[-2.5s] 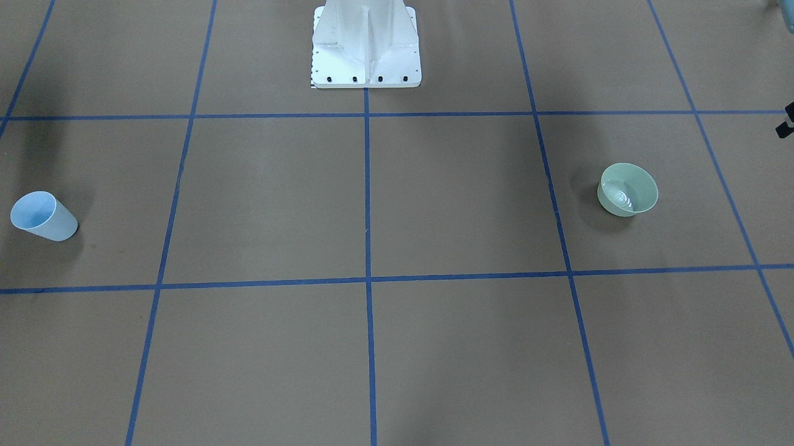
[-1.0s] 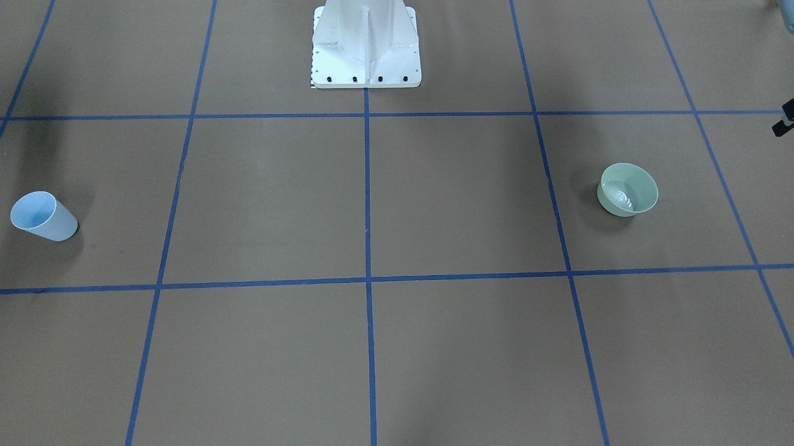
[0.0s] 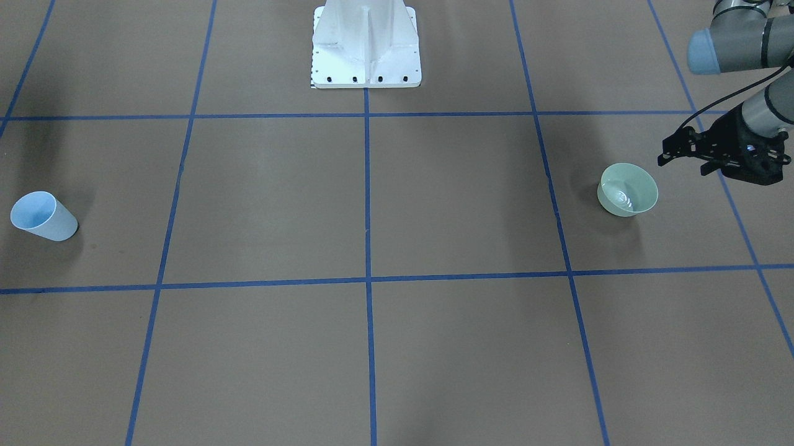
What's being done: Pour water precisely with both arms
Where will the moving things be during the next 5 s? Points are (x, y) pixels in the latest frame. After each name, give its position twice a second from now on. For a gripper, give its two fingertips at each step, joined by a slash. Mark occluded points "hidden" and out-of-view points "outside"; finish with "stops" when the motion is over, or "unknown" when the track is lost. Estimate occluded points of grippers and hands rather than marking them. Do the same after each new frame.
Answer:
pale green bowl: (628, 190) (628, 190) (621, 191) (603, 197) (506, 198) (410, 199) (376, 196) (369, 195) stops
robot's left gripper: (700, 172)/(660, 163) (676, 192)/(639, 182) (662, 194)/(631, 187) (619, 202)/(618, 202) (518, 206)/(517, 206) (422, 199)/(421, 199) (401, 195)/(400, 195) (395, 194)/(394, 194) (408, 193)/(379, 192) (417, 192)/(375, 190) (419, 190)/(377, 189)

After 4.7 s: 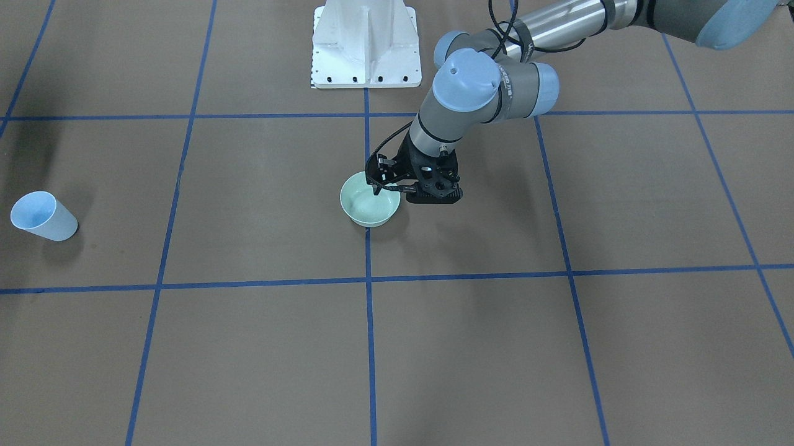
robot's left gripper: (418, 192)/(376, 191) (424, 188)/(382, 187) (445, 189)/(403, 188) (447, 190)/(406, 190) (448, 191)/(406, 191) (450, 192)/(408, 192) stops
robot's right gripper: outside outside outside outside (8, 166)/outside (30, 166)/outside (41, 177)/(1, 203) (56, 184)/(16, 209) (60, 190)/(19, 214) (63, 197)/(20, 221) (65, 201)/(23, 225)

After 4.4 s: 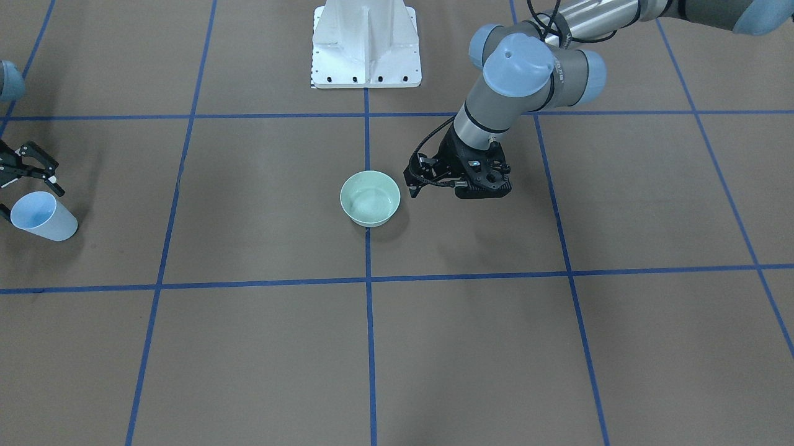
light blue cup: (43, 216) (43, 216) (43, 216) (43, 216) (44, 216) (51, 219) (107, 221) (178, 222) (241, 212) (298, 192) (332, 179)
robot's left gripper: (454, 193)/(413, 194) (454, 193)/(413, 194) (454, 193)/(413, 194) (454, 193)/(413, 194) (455, 193)/(414, 194) (455, 193)/(413, 193) (468, 197)/(426, 199) (509, 208)/(468, 210) (561, 215)/(520, 215) (578, 217)/(536, 216) (579, 217)/(538, 216)
robot's right gripper: (62, 196)/(20, 220) (64, 200)/(22, 224) (70, 204)/(27, 228) (71, 206)/(29, 230) (70, 209)/(27, 233) (76, 217)/(43, 237) (109, 238)/(75, 258) (203, 237)/(167, 254) (297, 187)/(264, 199) (331, 177)/(302, 186) (348, 186)/(324, 194)

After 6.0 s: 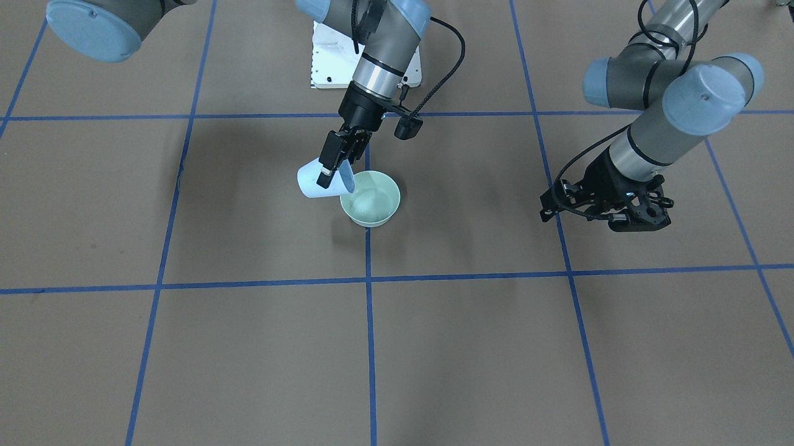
light blue cup: (325, 178) (330, 176) (335, 174) (330, 172) (323, 171) (314, 170) (268, 176) (222, 182) (146, 206) (74, 229) (43, 233)
robot's left gripper: (587, 218)/(546, 218) (593, 220)/(552, 221) (602, 222)/(561, 223) (603, 221)/(562, 223) (604, 222)/(563, 223) (602, 222)/(561, 223) (599, 218)/(557, 218) (598, 215)/(557, 215) (598, 214)/(556, 214) (595, 210)/(553, 211) (594, 208)/(552, 208)
robot's right gripper: (337, 181)/(323, 187) (343, 180)/(333, 185) (344, 179)/(337, 184) (340, 179)/(334, 184) (342, 179)/(335, 182) (328, 177)/(309, 176) (317, 182)/(285, 181) (249, 189)/(210, 189) (167, 218)/(130, 223) (95, 235)/(59, 240) (42, 242)/(6, 243)

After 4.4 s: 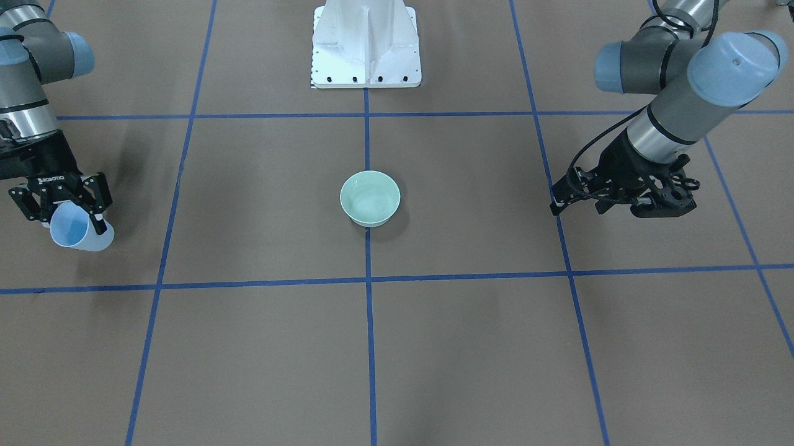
light blue cup: (81, 228) (50, 232) (22, 237) (27, 244) (32, 250) stops
robot's right gripper: (107, 233)/(72, 238) (49, 242)/(12, 243) (38, 245)/(4, 246) (47, 253)/(14, 255) (51, 261)/(18, 262) (53, 261)/(19, 262) (57, 256)/(12, 258) (60, 241)/(15, 244) (58, 213)/(15, 219) (68, 191)/(26, 201) (12, 202)/outside

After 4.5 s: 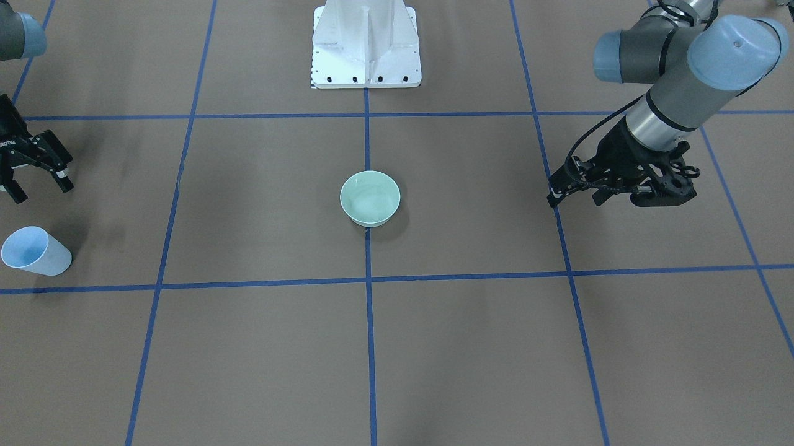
pale green bowl: (370, 198) (370, 198) (370, 198) (370, 198) (370, 198) (370, 198) (370, 198) (420, 202) (473, 206) (526, 207) (581, 206)
robot's left gripper: (593, 202)/(551, 203) (598, 202)/(557, 203) (627, 206)/(584, 205) (517, 206)/(475, 207) (440, 197)/(398, 197) (422, 194)/(387, 192) (415, 195)/(387, 193) (398, 196)/(397, 196) (453, 209)/(452, 209) (579, 208)/(578, 208) (647, 210)/(646, 210)
robot's right gripper: (68, 191)/(26, 201) (7, 203)/outside outside outside outside stops

